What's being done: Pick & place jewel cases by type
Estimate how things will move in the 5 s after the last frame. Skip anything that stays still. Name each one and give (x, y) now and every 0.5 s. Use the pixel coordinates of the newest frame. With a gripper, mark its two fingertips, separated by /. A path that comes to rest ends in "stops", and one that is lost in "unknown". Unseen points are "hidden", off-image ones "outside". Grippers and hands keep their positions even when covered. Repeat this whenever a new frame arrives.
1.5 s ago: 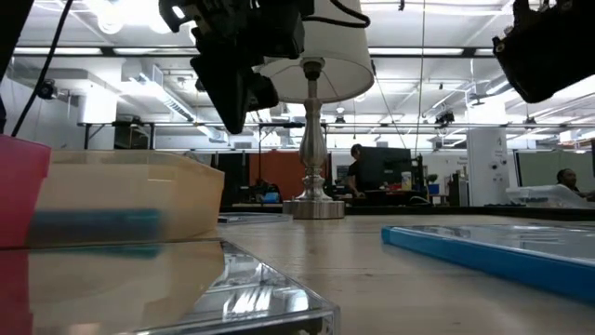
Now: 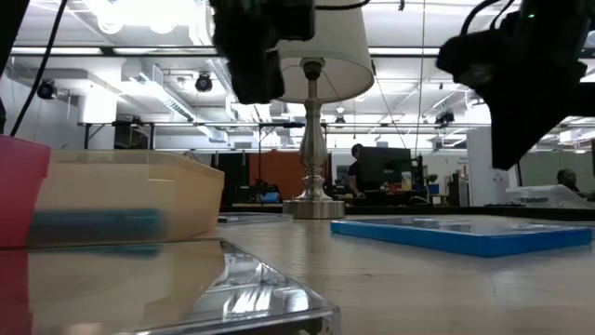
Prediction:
robot's left gripper: (264, 99)/(264, 99) (351, 72)/(351, 72) (352, 120)/(352, 120) (362, 105)/(362, 105) (378, 151)/(378, 151) (393, 172)/(393, 172) (365, 189)/(365, 189) (374, 213)/(374, 213) (371, 233)/(371, 233) (387, 237)/(387, 237) (394, 218)/(394, 218)
robot's right gripper: (498, 164)/(498, 164) (532, 156)/(532, 156) (535, 168)/(535, 168) (533, 172)/(533, 172) (528, 177)/(528, 177) (526, 179)/(526, 179) (525, 179)/(525, 179) (535, 200)/(535, 200) (525, 217)/(525, 217) stops

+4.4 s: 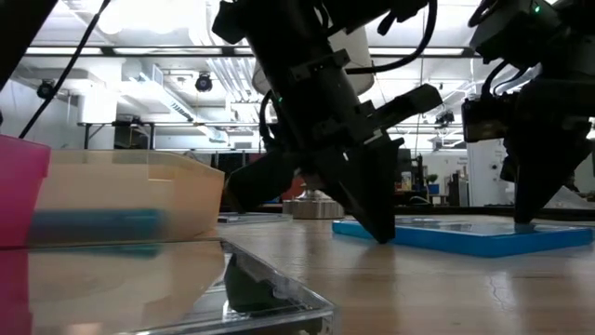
blue translucent disc case: (463, 236) (464, 236) (464, 236) (464, 236) (464, 236) (465, 236) (463, 233) (457, 224) (462, 213) (468, 168) (415, 64)
robot's left gripper: (387, 237)/(387, 237) (391, 230)/(391, 229) (406, 199)/(411, 195) (388, 219)/(434, 187) (368, 246)/(407, 213) (382, 247)/(415, 212) (387, 241)/(418, 207) (391, 236)/(421, 201) (415, 213)/(426, 199) (428, 164)/(429, 163) (392, 26)/(393, 25)
robot's right gripper: (521, 220)/(521, 220) (524, 220)/(524, 220) (528, 220)/(528, 220) (530, 219)/(530, 219) (533, 219)/(533, 219) (537, 217)/(537, 217) (532, 228)/(532, 228) (524, 219)/(524, 219) (529, 215)/(529, 215) (545, 52)/(545, 52) (543, 10)/(543, 10)

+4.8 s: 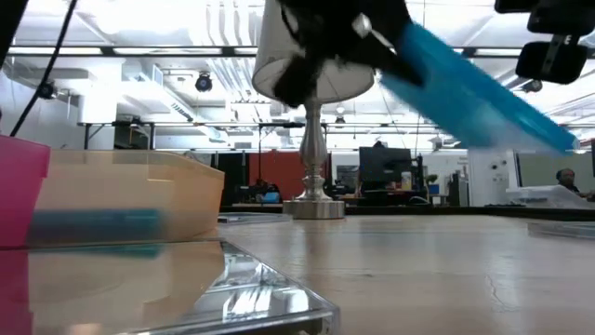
blue translucent disc case: (472, 96) (330, 17) (148, 30) (93, 84) (86, 131) (101, 153) (108, 172) (107, 197) (104, 212) stops
robot's left gripper: (428, 75)/(429, 74) outside outside (95, 46)/(95, 45) (66, 92)/(65, 91) (90, 116)/(89, 113) (103, 136)/(98, 124) (104, 153)/(90, 137) (128, 130)/(116, 115) (196, 52)/(195, 37) outside
robot's right gripper: (540, 12)/(540, 12) (535, 31)/(535, 31) (526, 60)/(526, 60) (511, 74)/(511, 74) (498, 76)/(498, 76) stops

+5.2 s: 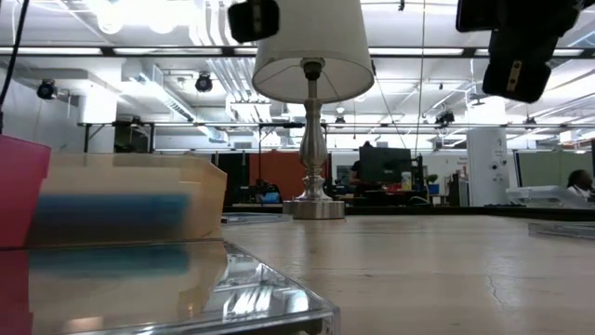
clear jewel case with black spine: (584, 232) (584, 232) (584, 232) (584, 232) (584, 232) (582, 232) (579, 233) (576, 234) (560, 235) (547, 235) (547, 235)
robot's left gripper: outside (375, 9)/(375, 9) (387, 25)/(387, 25) (387, 36)/(387, 36) (351, 65)/(351, 65) (337, 62)/(337, 62) (316, 83)/(316, 83) (315, 85)/(315, 85) (320, 82)/(320, 82) stops
robot's right gripper: (495, 56)/(495, 56) (560, 67)/(560, 67) outside outside outside outside outside outside (507, 208)/(507, 208) (578, 188)/(579, 188) outside

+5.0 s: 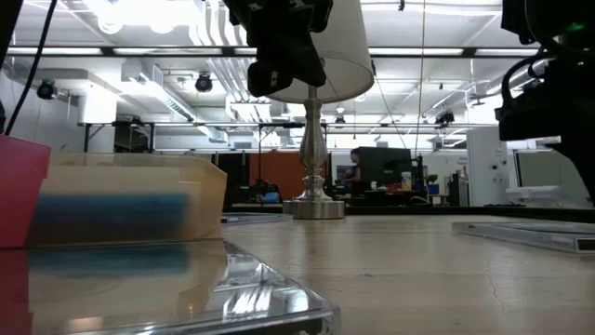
clear jewel case with black spine: (547, 235) (519, 238) (506, 237) stops
robot's left gripper: (321, 82)/(321, 82) (319, 83)/(319, 83) (319, 83)/(319, 83) (337, 58)/(337, 58) (386, 100)/(386, 100) (398, 158)/(398, 158) (407, 200)/(407, 200) (398, 210)/(398, 210) (397, 211)/(410, 201) (383, 233)/(422, 201) (384, 241)/(419, 206)
robot's right gripper: outside (566, 239)/(566, 239) (511, 174)/(511, 174) (521, 125)/(521, 125) (530, 135)/(530, 135) (575, 158)/(575, 158) (584, 166)/(584, 166) (588, 168)/(588, 168) (587, 168)/(593, 172) (582, 164)/(591, 172) outside

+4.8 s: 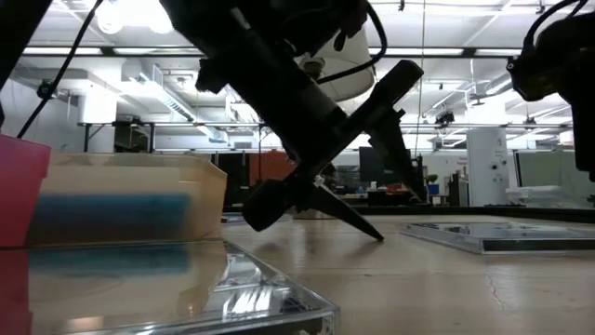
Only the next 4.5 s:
robot's left gripper: (383, 238)/(420, 205) (384, 239)/(419, 205) (390, 248)/(426, 216) (383, 248)/(424, 222) (374, 236)/(418, 214) (403, 242)/(446, 216) (412, 245)/(455, 218) stops
robot's right gripper: (590, 169)/outside outside outside outside outside outside outside outside outside outside

